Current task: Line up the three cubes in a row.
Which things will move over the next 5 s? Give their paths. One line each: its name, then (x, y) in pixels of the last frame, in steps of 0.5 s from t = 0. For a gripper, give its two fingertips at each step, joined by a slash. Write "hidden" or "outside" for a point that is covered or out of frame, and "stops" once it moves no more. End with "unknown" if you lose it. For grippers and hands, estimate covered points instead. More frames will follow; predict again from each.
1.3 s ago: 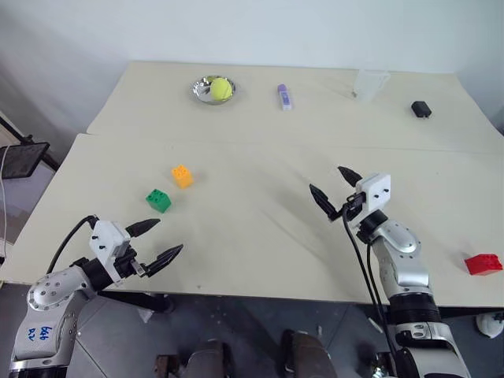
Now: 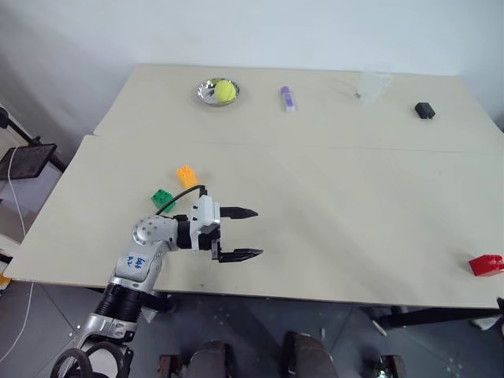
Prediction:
red cube: (487, 265) (487, 265) (488, 268) (420, 254) (306, 229) (302, 227) stops
green cube: (163, 201) (166, 200) (170, 198) (171, 197) (171, 197) (169, 197) (167, 198) (166, 198) (172, 193) (225, 211) (250, 220)
left gripper: (258, 214)/(264, 250) (259, 218)/(263, 257) (259, 217)/(263, 258) (242, 215)/(251, 255) (214, 213)/(230, 248) (151, 224)/(177, 245) (75, 239)/(113, 243) (128, 196)/(159, 208) (160, 189)/(177, 197) (219, 204)/(226, 216) (210, 215)/(220, 229)
right gripper: (502, 276)/(498, 298) (498, 257)/(485, 271) (490, 258)/(474, 266) (417, 244)/(405, 255) (301, 219)/(295, 239) (314, 208)/(307, 235) (332, 196)/(322, 232) (328, 205)/(320, 246) (326, 208)/(318, 250) (338, 215)/(327, 256) (338, 212)/(326, 253)

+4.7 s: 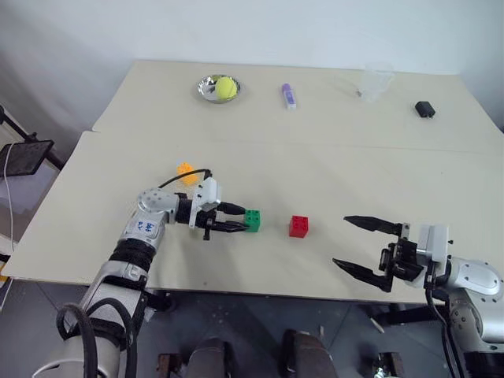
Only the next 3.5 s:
orange cube: (187, 174) (190, 174) (193, 174) (190, 174) (186, 175) (191, 180) (200, 208) (200, 214)
left gripper: (247, 211)/(250, 227) (176, 219)/(192, 232) (90, 228)/(122, 238) (128, 206)/(154, 217) (171, 178)/(190, 191) (186, 179)/(198, 190) (194, 203)/(200, 217) (194, 196)/(196, 224)
right gripper: (343, 218)/(332, 259) (331, 205)/(319, 246) (313, 187)/(302, 228) (315, 191)/(303, 232) (318, 195)/(304, 235) (318, 196)/(305, 238) (320, 206)/(309, 247) (322, 211)/(313, 253)

